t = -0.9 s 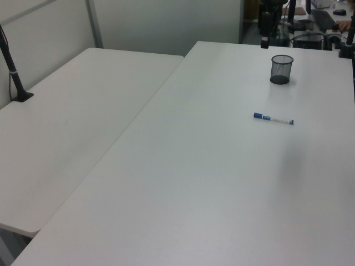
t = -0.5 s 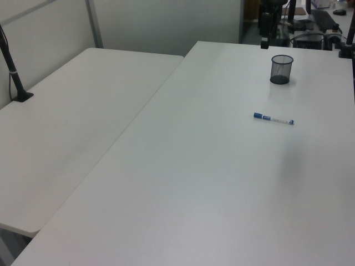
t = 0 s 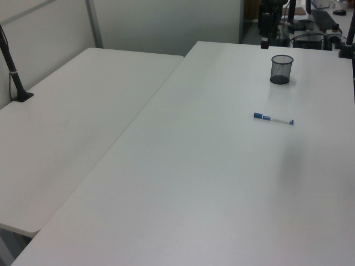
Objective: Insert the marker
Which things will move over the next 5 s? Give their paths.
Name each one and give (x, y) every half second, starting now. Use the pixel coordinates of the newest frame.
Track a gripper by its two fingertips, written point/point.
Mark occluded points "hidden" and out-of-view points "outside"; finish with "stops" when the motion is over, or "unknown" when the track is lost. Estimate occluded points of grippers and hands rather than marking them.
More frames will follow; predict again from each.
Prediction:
blue and white marker: (273, 119) (273, 119) (273, 119) (273, 119) (273, 119) (272, 119) (267, 107) (263, 78) (267, 56) (273, 39) (277, 43)
gripper: (272, 38)/(265, 48) (280, 47)/(273, 57) (280, 70)/(272, 80) (274, 94)/(267, 105) (269, 112)/(266, 117) (265, 118)/(264, 120) (257, 110)/(256, 112) (256, 74)/(254, 76) (260, 47)/(258, 49) (269, 34)/(267, 35) (274, 38)/(271, 40)

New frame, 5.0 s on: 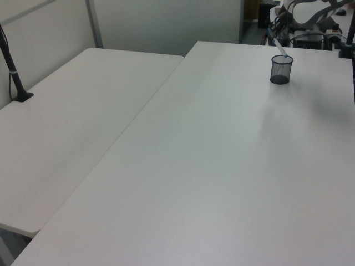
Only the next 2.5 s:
blue and white marker: (277, 43) (279, 65) stops
gripper: (274, 38)/(271, 39) (275, 40)/(268, 44) (252, 49)/(240, 58) (246, 67)/(238, 79) (260, 52)/(254, 64) (268, 44)/(262, 56)

